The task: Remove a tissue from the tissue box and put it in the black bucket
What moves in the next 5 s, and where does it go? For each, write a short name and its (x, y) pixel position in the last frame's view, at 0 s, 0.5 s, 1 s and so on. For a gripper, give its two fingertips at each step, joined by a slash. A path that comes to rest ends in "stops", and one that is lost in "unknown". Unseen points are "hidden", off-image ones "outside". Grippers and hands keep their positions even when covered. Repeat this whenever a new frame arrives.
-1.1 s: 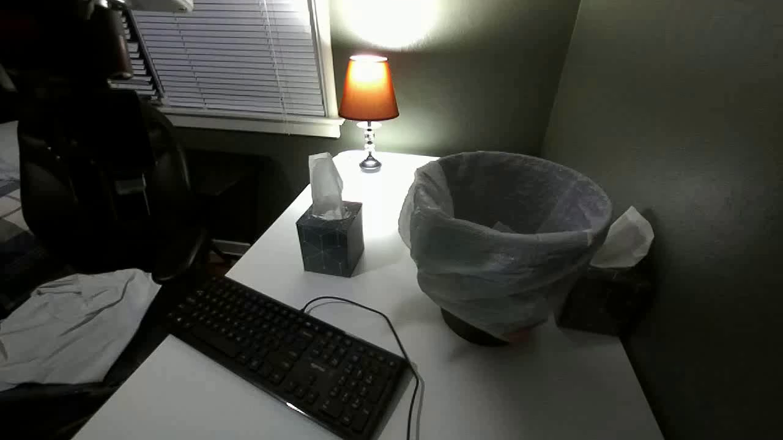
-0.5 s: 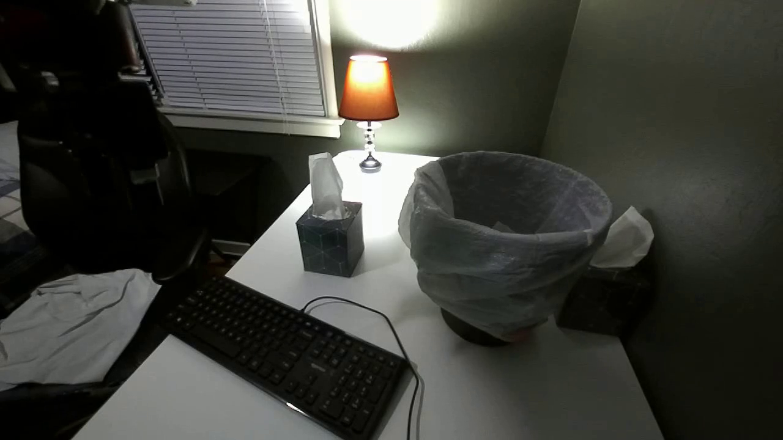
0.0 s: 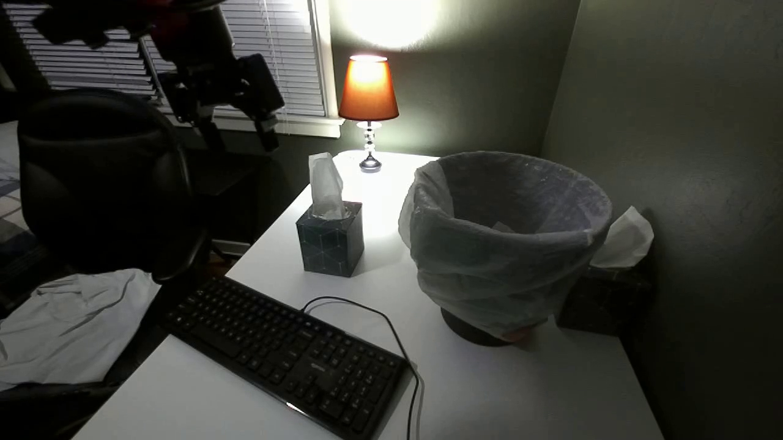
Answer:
white tissue: (325, 188) (325, 188) (325, 188) (325, 188) (325, 188) (325, 188) (325, 182) (353, 165) (402, 145) (393, 116) (382, 85)
gripper: (272, 150)/(222, 154) (314, 145)/(269, 140) (322, 148)/(286, 128) (337, 162)/(308, 142) (328, 172)/(308, 156) (324, 164)/(319, 161) (327, 156)/(327, 156) (364, 126)/(364, 126) (400, 94)/(400, 95) (381, 63)/(381, 64) (372, 22)/(372, 22)

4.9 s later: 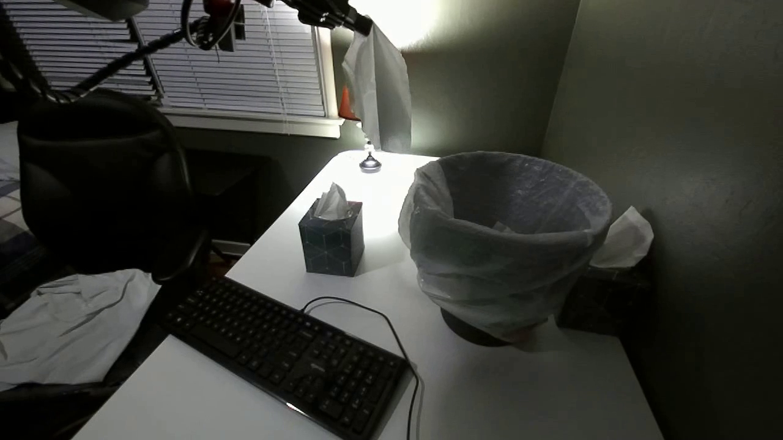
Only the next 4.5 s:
white tissue: (378, 89) (406, 61) (437, 61) (473, 67) (480, 76) (493, 119) (522, 200) (535, 233) stops
gripper: (370, 27)/(370, 27) outside outside outside outside outside (505, 2)/outside (440, 54)/(415, 31) (360, 80)/(344, 53) (343, 88)/(329, 62)

